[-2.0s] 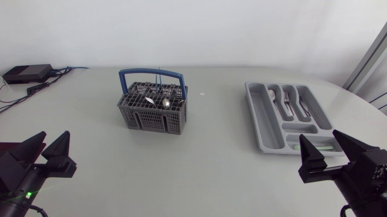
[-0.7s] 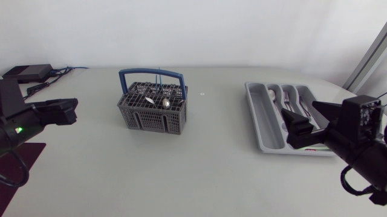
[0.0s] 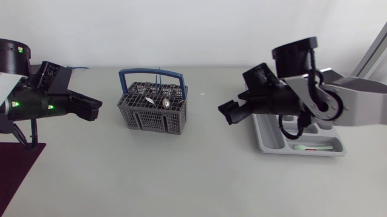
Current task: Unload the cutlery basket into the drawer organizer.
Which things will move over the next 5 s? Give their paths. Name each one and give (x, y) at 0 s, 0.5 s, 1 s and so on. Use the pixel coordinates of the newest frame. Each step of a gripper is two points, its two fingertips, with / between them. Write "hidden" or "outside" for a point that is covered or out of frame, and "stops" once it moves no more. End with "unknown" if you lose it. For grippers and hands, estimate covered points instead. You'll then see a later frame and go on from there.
gray cutlery basket with blue handle: (154, 107) (154, 107) (154, 107) (154, 107) (155, 108) (156, 108) (166, 117) (175, 126) (181, 131) stops
white plastic spoon: (152, 106) (152, 106) (152, 106) (152, 107) (153, 107) (154, 108) (165, 118) (175, 129) (181, 135) (181, 135) hidden
metal teaspoon: (166, 108) (166, 108) (166, 108) (167, 109) (168, 110) (169, 110) (181, 121) (194, 131) (201, 137) stops
metal teaspoon: (180, 106) (180, 106) (180, 106) (181, 107) (182, 107) (183, 108) (196, 118) (209, 127) (216, 133) stops
thin blue plastic utensil: (160, 82) (160, 82) (160, 82) (161, 82) (162, 83) (163, 83) (171, 91) (180, 99) (186, 104) stops
robot's left gripper: (86, 101)/(110, 110) (107, 103)/(124, 115) (111, 103)/(127, 114) (111, 102)/(127, 114) (108, 101)/(124, 113) (109, 102)/(124, 113) (111, 102)/(126, 114) (119, 101)/(133, 119) (164, 114)/(163, 148) (181, 124)/(172, 152) (182, 125)/(174, 143)
robot's right gripper: (217, 110)/(239, 98) (188, 100)/(204, 88) (174, 92)/(181, 86) (189, 98)/(192, 94) (176, 88)/(186, 79) (178, 92)/(181, 90) (201, 113)/(203, 110) (213, 114)/(225, 95) (235, 143)/(248, 118) (235, 161)/(247, 132) (229, 165)/(241, 134)

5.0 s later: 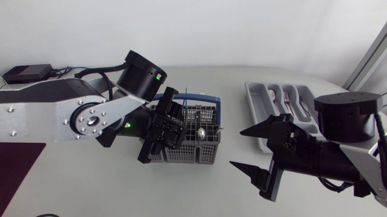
white plastic spoon: hidden hidden hidden (175, 126) (182, 122) (215, 118) (233, 116) (234, 116) (235, 118) (233, 122) (236, 129)
robot's left gripper: (182, 125)/(174, 143) (181, 127)/(175, 139) (180, 131)/(177, 137) (172, 122)/(169, 128) (168, 109)/(168, 117) (205, 113)/(209, 119) (217, 110)/(222, 114) (214, 110)/(219, 113) (214, 112)/(220, 116) (216, 115)/(222, 118) (201, 84)/(227, 93)
robot's right gripper: (229, 165)/(241, 134) (228, 164)/(240, 134) (227, 164)/(239, 134) (223, 171)/(235, 138) (230, 161)/(249, 127) (230, 134)/(257, 103) (225, 121)/(245, 99) (224, 116)/(236, 103) (225, 118)/(231, 111) (227, 115)/(229, 113) (228, 128)/(229, 127)

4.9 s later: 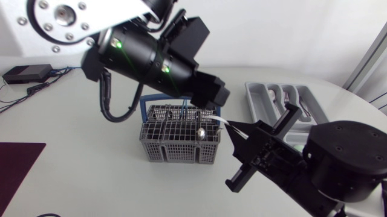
white plastic spoon: (230, 125) (262, 143) (288, 149) (297, 148) (307, 147) stops
metal teaspoon: (201, 137) (201, 137) (201, 137) (201, 137) (201, 137) hidden hidden (201, 137) (201, 137) (201, 128) (200, 113)
robot's left gripper: (208, 102)/(230, 113) (182, 60)/(204, 73) (190, 103)/(200, 132) (191, 120)/(197, 150) (192, 124)/(197, 154) (193, 139)/(201, 167) (196, 139)/(212, 157) (194, 132)/(212, 145) (199, 136)/(209, 142) (205, 135)/(208, 136) (203, 111)/(207, 112)
robot's right gripper: (226, 124)/(227, 123) (252, 141)/(253, 140) (278, 148)/(279, 147) (296, 145)/(296, 144) (305, 146)/(305, 146) (305, 144)/(306, 141) (303, 145)/(306, 131) (289, 148)/(297, 127) (273, 165)/(282, 140) (270, 168)/(280, 143) (266, 170)/(276, 144)

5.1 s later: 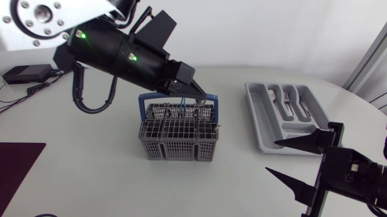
metal teaspoon: (200, 110) (214, 134) (228, 157) (231, 164) (239, 166) (272, 161) (304, 145) (311, 138) (307, 143) (304, 145) (304, 145)
robot's left gripper: (203, 103)/(207, 104) (220, 126)/(223, 130) (228, 166)/(229, 171) (230, 169)/(231, 174) (222, 139)/(228, 160) (211, 114)/(225, 134) (205, 126)/(221, 145) (205, 120)/(221, 139) (205, 122)/(222, 141) (202, 120)/(220, 140) (206, 118)/(223, 140)
robot's right gripper: (265, 170)/(274, 144) (247, 178)/(253, 148) (232, 184)/(234, 159) (226, 175)/(226, 170) (231, 176)/(231, 176) (279, 160)/(279, 160) (301, 151)/(301, 151) (311, 138)/(311, 138) (304, 143)/(304, 143) (305, 150)/(309, 134) (297, 156)/(307, 134)

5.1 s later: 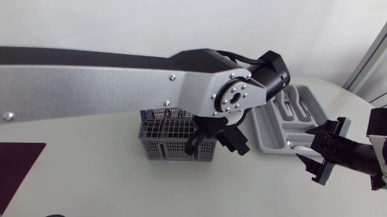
metal teaspoon: hidden hidden hidden hidden hidden (232, 107) (234, 105) (238, 102) (240, 101) (240, 104) (254, 114)
robot's left gripper: (205, 117)/(222, 140) (208, 124)/(219, 139) (214, 126)/(218, 132) (213, 123)/(217, 127) (216, 110)/(220, 115) (215, 75)/(221, 80) (225, 88)/(231, 91) (226, 92)/(233, 94) (229, 92)/(236, 94) (229, 92)/(237, 95) (206, 72)/(237, 79)
robot's right gripper: (295, 156)/(305, 134) (289, 163)/(301, 139) (291, 165)/(303, 140) (286, 167)/(298, 141) (275, 166)/(290, 141) (269, 157)/(288, 131) (259, 137)/(279, 113) (241, 112)/(255, 98) (235, 105)/(240, 100) (237, 102)/(238, 102) (252, 116)/(252, 116)

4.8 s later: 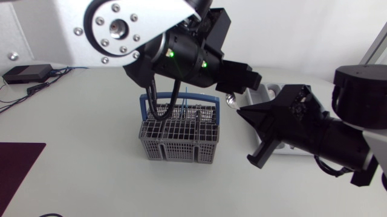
gray cutlery basket with blue handle: (180, 130) (180, 130) (180, 130) (180, 130) (180, 130) (180, 130) (181, 131) (181, 132) (186, 131) (187, 128) (186, 127)
metal teaspoon: (238, 108) (279, 122) (299, 135) (309, 142) (305, 143) stops
thin blue plastic utensil: (186, 103) (186, 103) (186, 103) (186, 103) (186, 103) (186, 103) (188, 104) (190, 105) (201, 110) (207, 113) (207, 113)
robot's left gripper: (219, 85)/(244, 92) (187, 55)/(220, 64) (159, 84)/(186, 99) (146, 101)/(170, 118) (142, 120)/(165, 140) (134, 141)/(153, 164) (135, 154)/(141, 161) (138, 149)/(143, 153) (149, 123)/(153, 126) (156, 102)/(160, 104) (143, 103)/(148, 106)
robot's right gripper: (238, 112)/(238, 112) (277, 127)/(277, 127) (303, 138)/(303, 138) (310, 143)/(310, 143) (303, 147)/(304, 141) (268, 133)/(272, 120) (229, 107)/(230, 106) (207, 108)/(207, 108) (217, 126)/(217, 126) (213, 133)/(213, 133) (209, 120)/(215, 109)

